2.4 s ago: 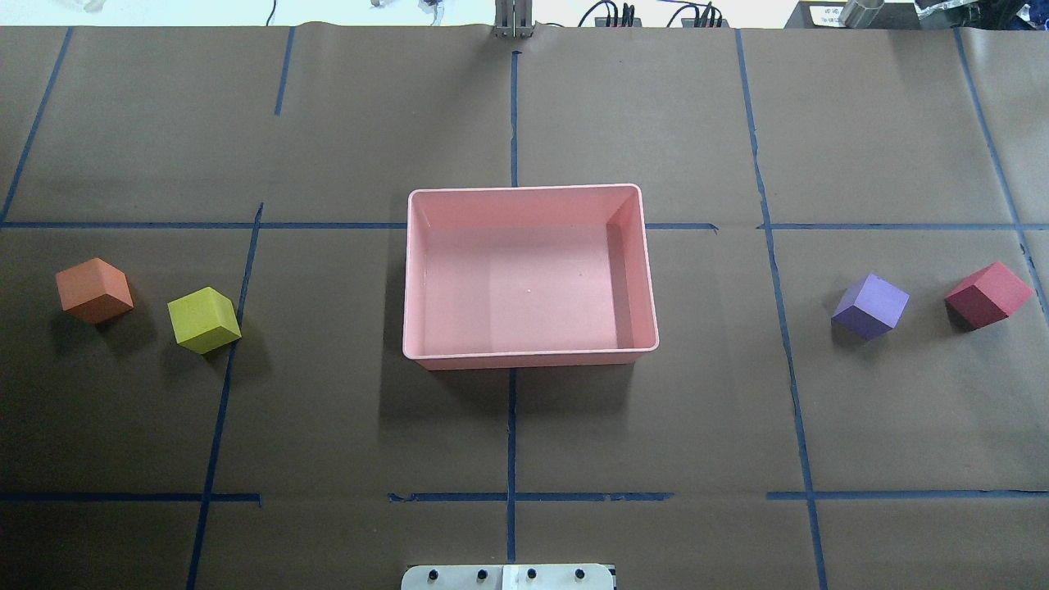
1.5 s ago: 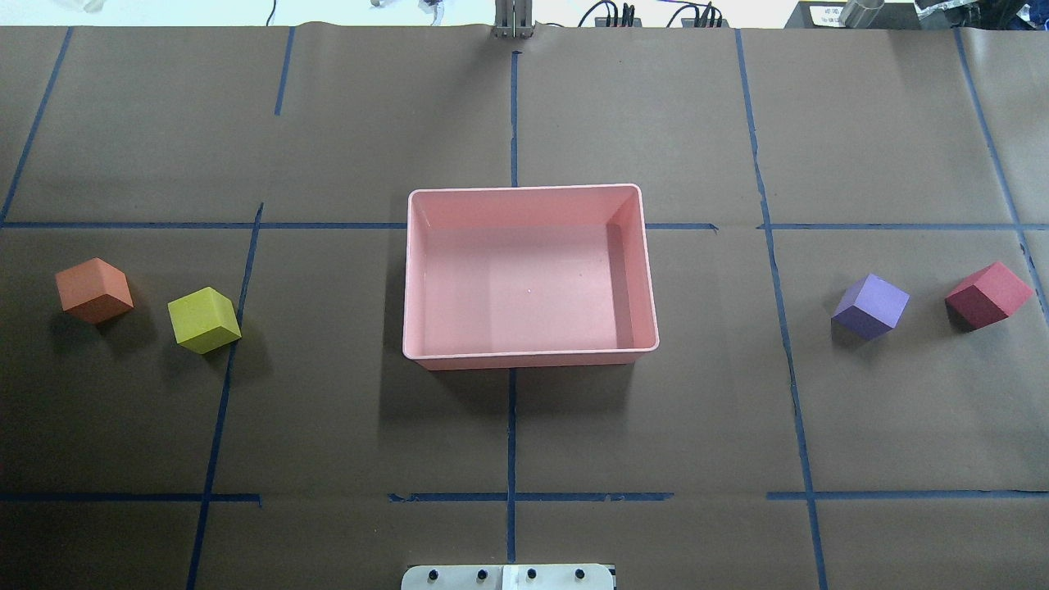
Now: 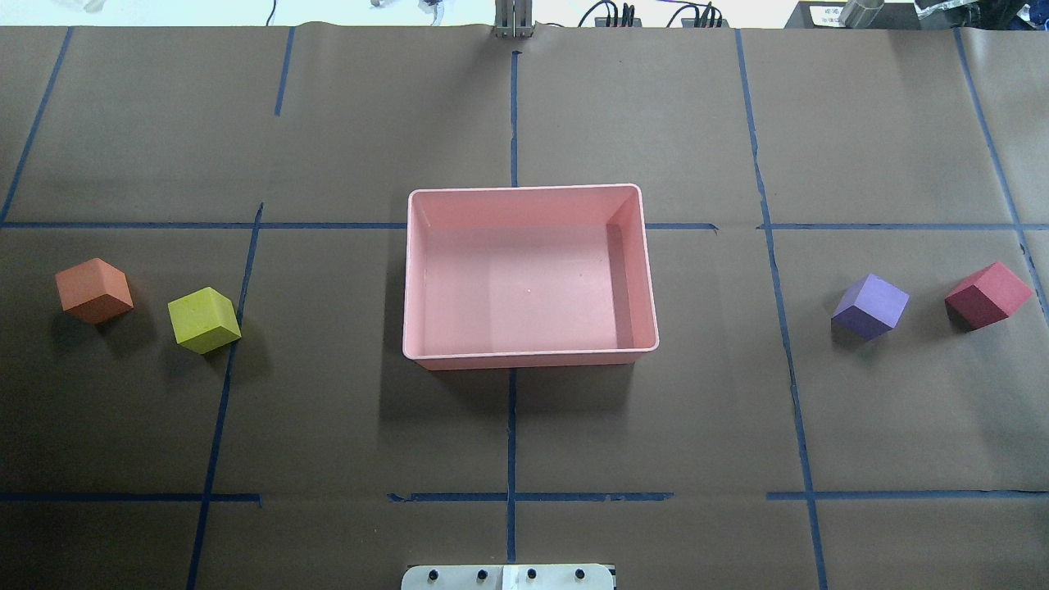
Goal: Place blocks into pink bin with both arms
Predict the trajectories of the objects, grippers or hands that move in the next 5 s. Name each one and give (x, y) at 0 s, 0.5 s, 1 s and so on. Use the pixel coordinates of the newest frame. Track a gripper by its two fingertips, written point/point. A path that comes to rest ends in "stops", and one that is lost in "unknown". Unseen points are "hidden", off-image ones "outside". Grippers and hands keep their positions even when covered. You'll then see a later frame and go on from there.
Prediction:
red block: (988, 295) (988, 295) (988, 295) (984, 294) (952, 273) (872, 220) (747, 205) (583, 224) (538, 254) stops
robot's left gripper: outside outside outside outside outside outside/(26, 234) (76, 241)/(133, 241) (135, 270)/(196, 252) (161, 290)/(221, 266) (171, 309)/(230, 283) (162, 318)/(222, 292)
robot's right gripper: (1043, 298)/outside (1006, 301)/(1047, 273) (987, 306)/(1026, 278) (976, 311)/(1002, 291) (931, 278)/(958, 265) (821, 215)/(853, 211) (660, 203)/(697, 209) (557, 218)/(598, 229) (530, 236)/(587, 252) (533, 231)/(595, 249) (544, 212)/(606, 231)

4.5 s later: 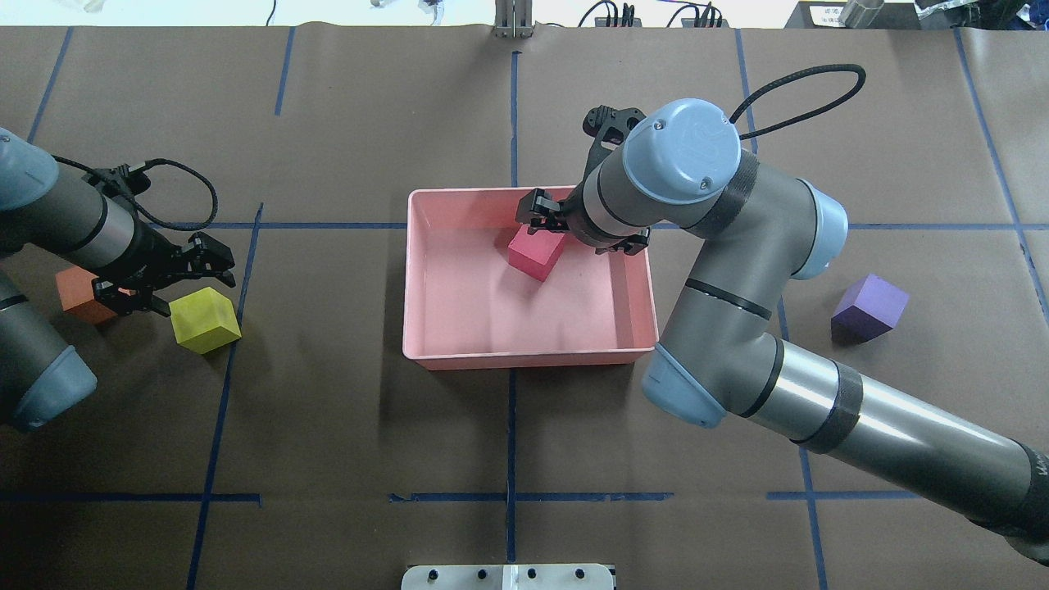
yellow block: (203, 320) (203, 320) (203, 320) (220, 315) (291, 239) (395, 197) (448, 209) (471, 230) (448, 257) stops
purple block: (870, 306) (870, 306) hidden (870, 306) (870, 306) (870, 306) (870, 306) (870, 306) (829, 283) (702, 231) (591, 254)
robot's left gripper: (170, 310)/(230, 283) (162, 319)/(222, 292) (172, 326)/(224, 304) (204, 312)/(238, 298) (266, 229)/(296, 214) (383, 189)/(413, 169) (450, 228)/(482, 211) (433, 233)/(492, 203) (387, 236)/(449, 214) (253, 225)/(314, 224) (133, 226)/(194, 238)
robot's right gripper: (534, 230)/(595, 248) (547, 208)/(608, 228) (654, 169)/(717, 190) (791, 211)/(856, 219) (867, 265)/(934, 280) (866, 285)/(932, 307) (847, 295)/(911, 315) (840, 298)/(890, 315) (809, 276)/(847, 289) (691, 205)/(730, 223) (561, 255)/(599, 274)

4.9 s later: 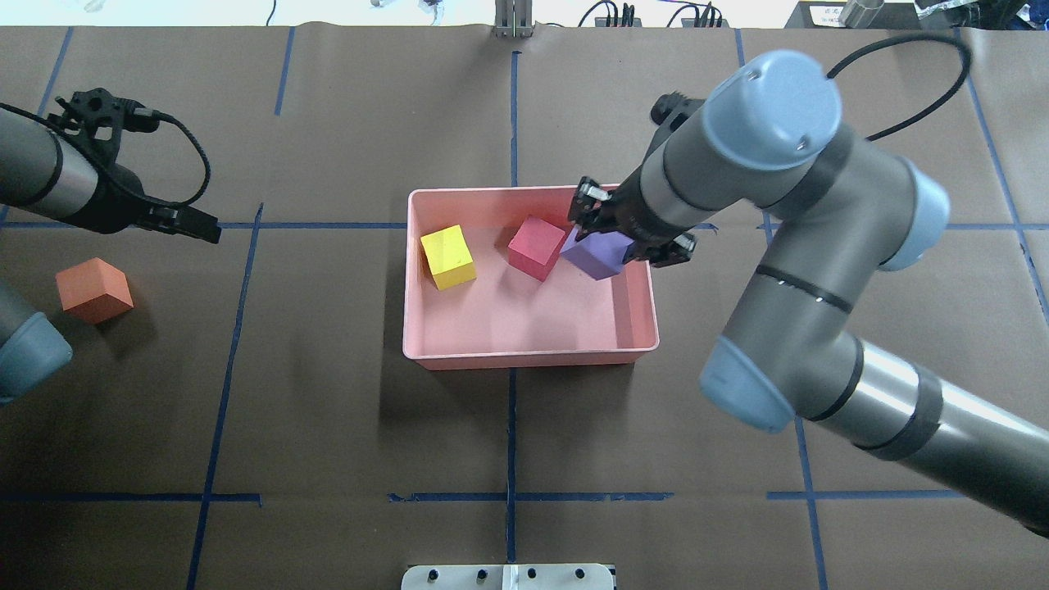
purple block: (598, 247) (568, 271) (539, 295) (518, 311) stops
orange block: (93, 290) (93, 290) (93, 290) (93, 290) (93, 290) (93, 290) (134, 264) (193, 233) (317, 224) (455, 262) (475, 275)
robot's left gripper: (160, 226)/(220, 236) (55, 246)/(119, 249) (24, 277)/(89, 258) (18, 288)/(83, 266) (26, 292)/(89, 270) (48, 302)/(109, 281) (79, 301)/(120, 287) (179, 237)/(211, 225) (361, 227)/(393, 209) (444, 282)/(495, 258) (415, 275)/(471, 247)
robot's right gripper: (588, 235)/(626, 255) (528, 275)/(575, 298) (599, 214)/(659, 241) (767, 160)/(831, 179) (891, 149)/(955, 165) (904, 152)/(968, 167) (908, 155)/(973, 170) (921, 165)/(987, 181) (928, 173)/(994, 188) stops

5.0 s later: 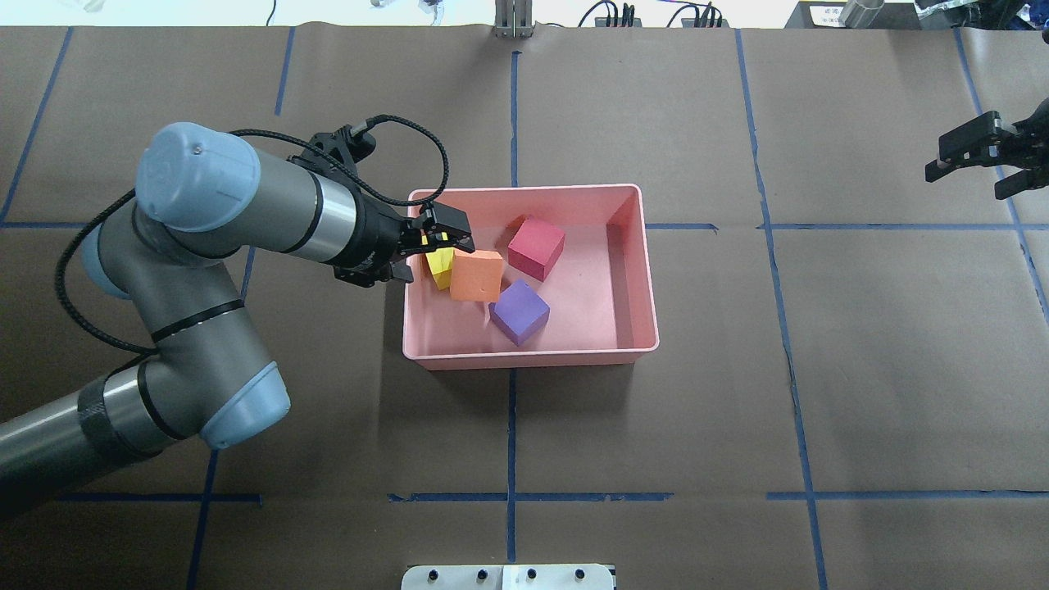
robot's left gripper: (410, 271)/(465, 243) (302, 234)/(356, 203) (141, 226)/(198, 214) outside/(18, 217) outside outside outside outside outside stops
robot's right gripper: (929, 176)/(995, 192) (957, 162)/(1023, 177) (1036, 147)/outside outside outside outside outside outside outside outside outside

